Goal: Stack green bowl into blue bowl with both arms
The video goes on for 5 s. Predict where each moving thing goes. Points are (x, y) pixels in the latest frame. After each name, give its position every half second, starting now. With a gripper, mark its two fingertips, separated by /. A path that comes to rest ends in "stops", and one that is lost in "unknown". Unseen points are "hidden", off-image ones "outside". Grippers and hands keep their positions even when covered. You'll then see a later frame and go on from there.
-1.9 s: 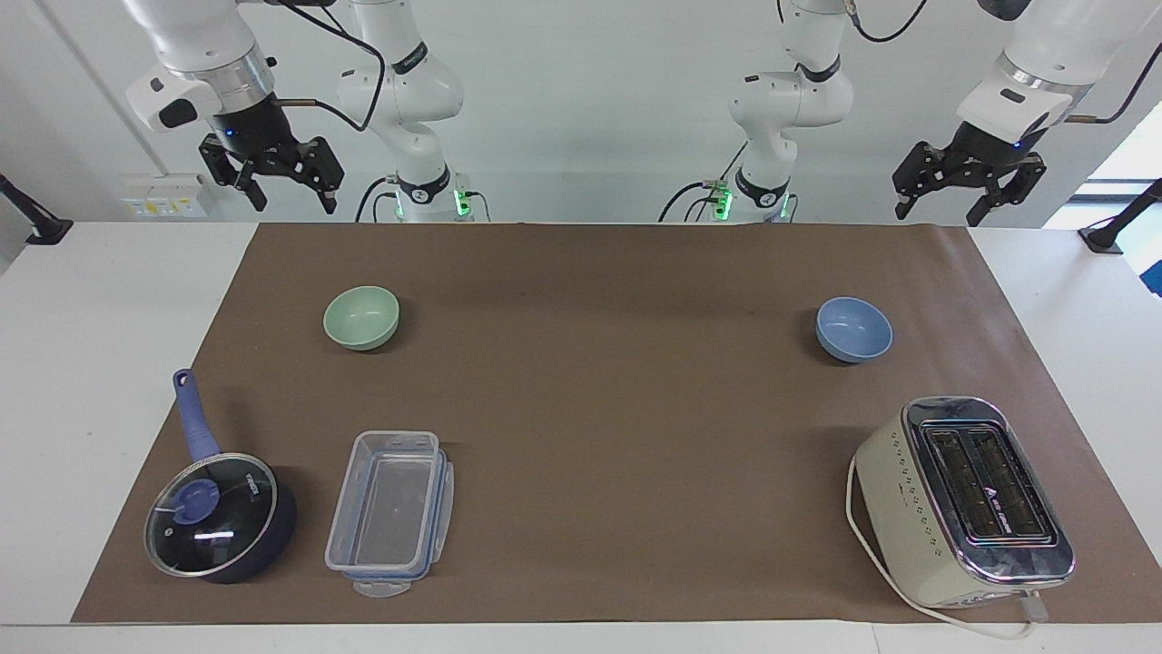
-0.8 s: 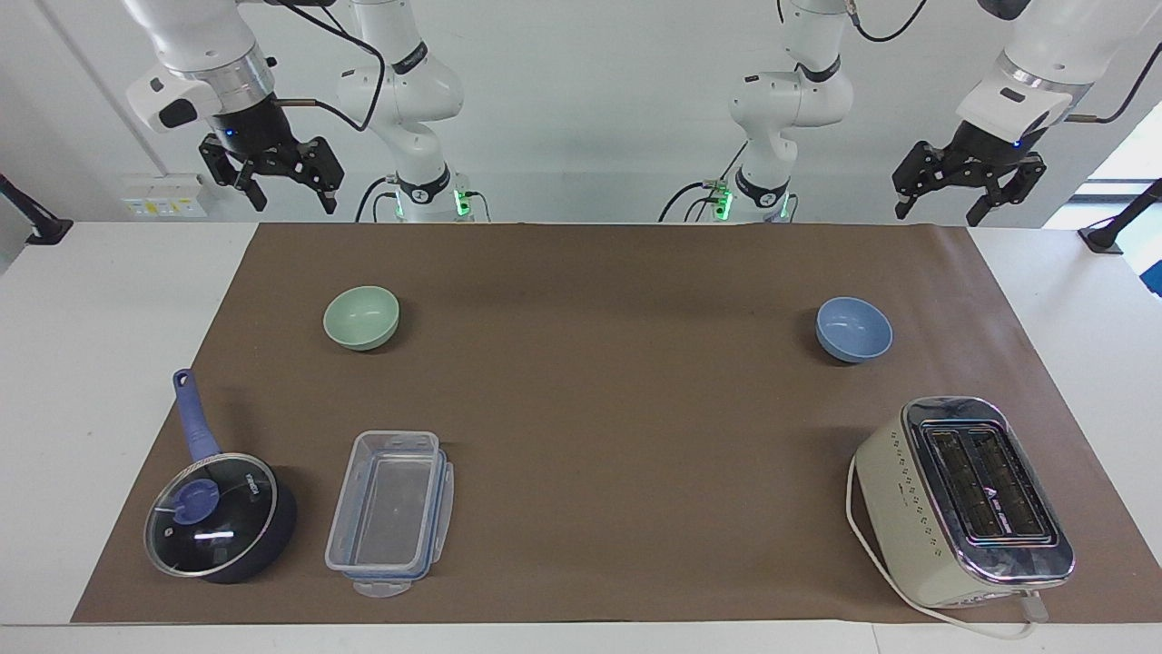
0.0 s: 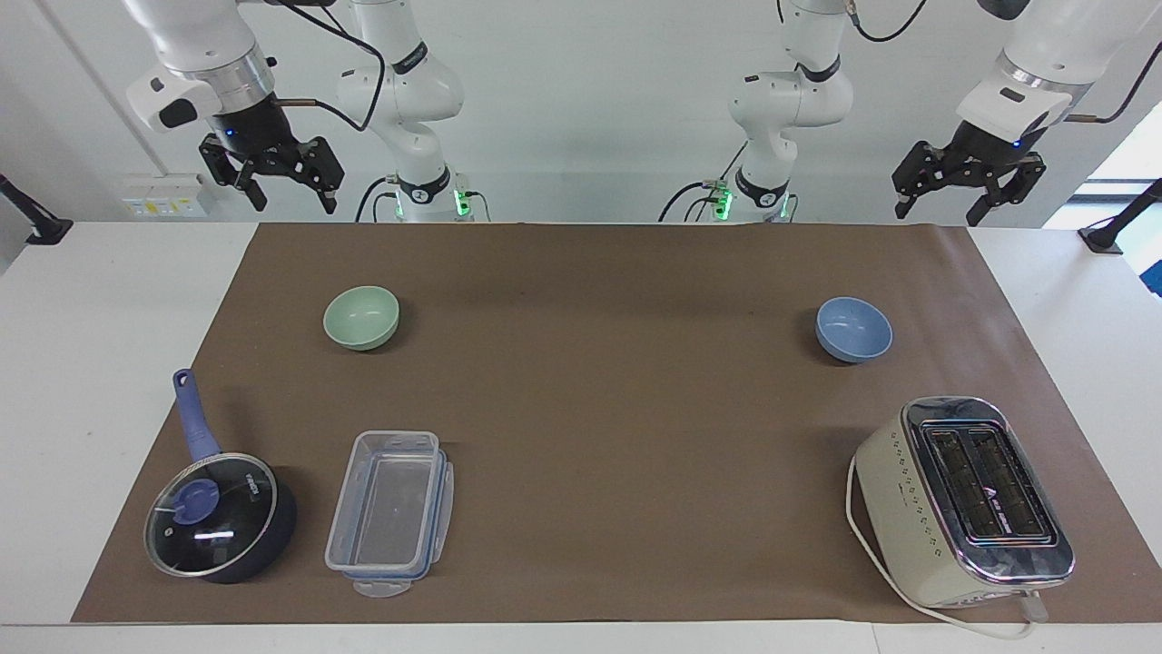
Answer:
robot's left gripper: (905, 214)/(971, 220) (904, 214)/(970, 220) (904, 214)/(971, 220) (905, 214)/(971, 220) (906, 214)/(972, 220) (907, 214)/(973, 220) (908, 214)/(974, 220) (902, 216)/(967, 221) (880, 241)/(940, 247) (883, 268)/(937, 275) (888, 290)/(939, 296)
robot's right gripper: (264, 206)/(330, 209) (264, 206)/(330, 209) (264, 206)/(330, 209) (264, 206)/(330, 209) (264, 206)/(330, 209) (264, 206)/(330, 209) (264, 206)/(330, 209) (262, 206)/(327, 209) (257, 205)/(321, 209) (282, 257)/(342, 258) (275, 303)/(329, 298)

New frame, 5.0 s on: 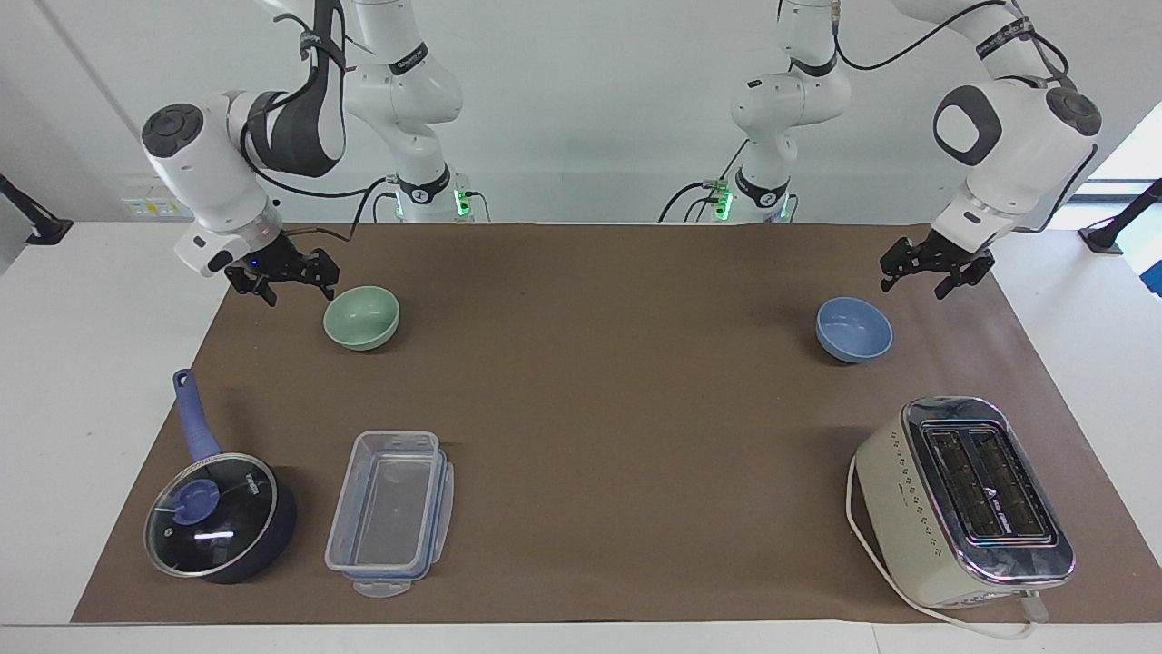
green bowl: (361, 318) (361, 318) (361, 318) (361, 321) (359, 315) (369, 306) (399, 303) (424, 303) (437, 302) (479, 296) (528, 287)
blue bowl: (853, 329) (853, 329) (853, 329) (853, 329) (853, 327) (829, 311) (749, 295) (675, 291) (620, 309) (597, 323) (596, 325)
robot's left gripper: (888, 288)/(938, 294) (877, 312)/(921, 318) (867, 324)/(905, 328) (872, 330)/(898, 333) (885, 332)/(887, 332) (883, 317)/(885, 317) (780, 303)/(782, 303) (674, 299)/(675, 299) (629, 326)/(630, 326) (615, 326)/(639, 326) (666, 295)/(715, 297)
robot's right gripper: (275, 301)/(329, 296) (297, 319)/(346, 314) (305, 328)/(353, 322) (322, 332)/(335, 330) (321, 324)/(323, 324) (328, 312)/(331, 312) (363, 312)/(366, 312) (398, 310)/(401, 310) (412, 309)/(415, 308) (441, 304)/(444, 304) (490, 295)/(493, 294)

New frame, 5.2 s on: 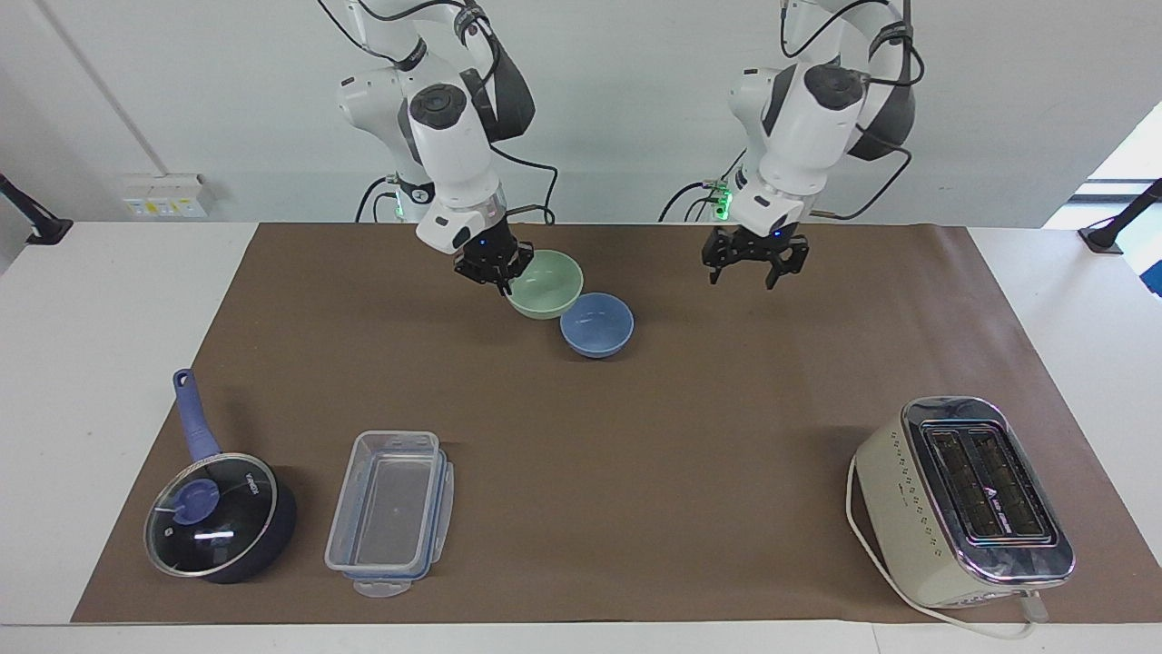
green bowl: (543, 283) (586, 291) (594, 298) (599, 306) (599, 310) stops
robot's left gripper: (711, 283)/(762, 288) (845, 251)/(905, 259) (905, 239)/(970, 245) (906, 238)/(973, 244) (907, 238)/(973, 244) (900, 235)/(966, 241) (907, 232)/(972, 237) (905, 229)/(970, 234) stops
robot's right gripper: (504, 293)/(506, 293) (549, 302)/(552, 301) (559, 309)/(561, 308) (563, 315)/(565, 315) (565, 319)/(567, 319) (564, 323)/(567, 322) (546, 327)/(582, 320) (515, 329)/(565, 322) (447, 316)/(503, 315) (389, 294)/(448, 298) (327, 257)/(386, 265)

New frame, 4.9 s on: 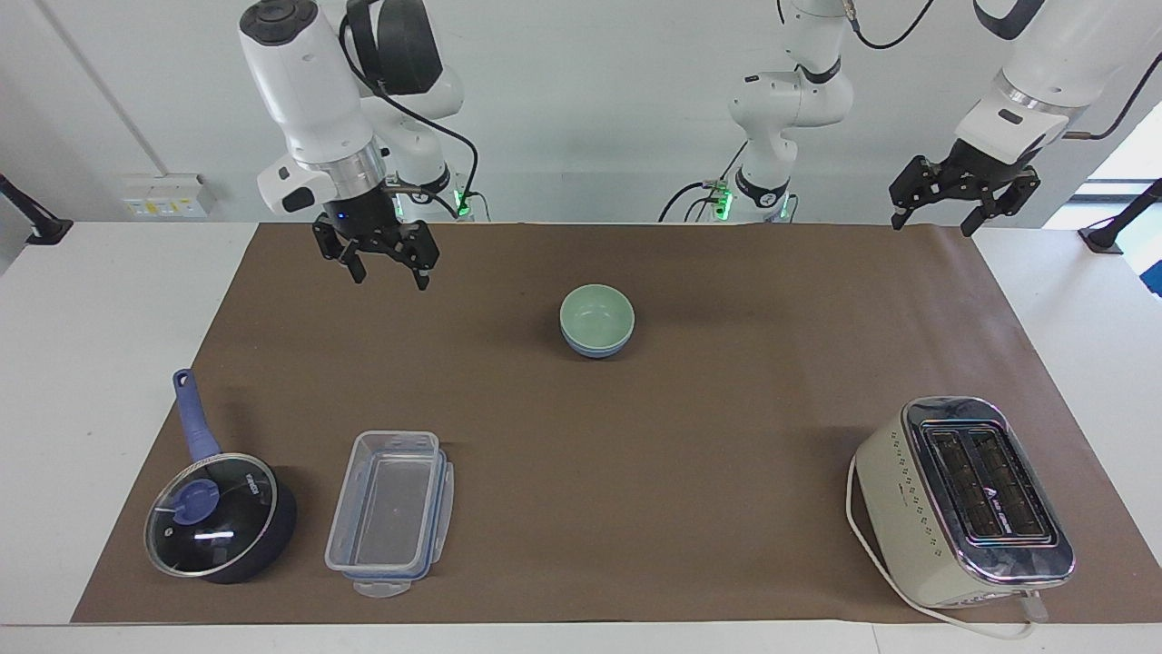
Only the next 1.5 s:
robot's right gripper: (339, 264)/(398, 272) (287, 242)/(345, 252) (263, 225)/(323, 233) (258, 202)/(321, 212)

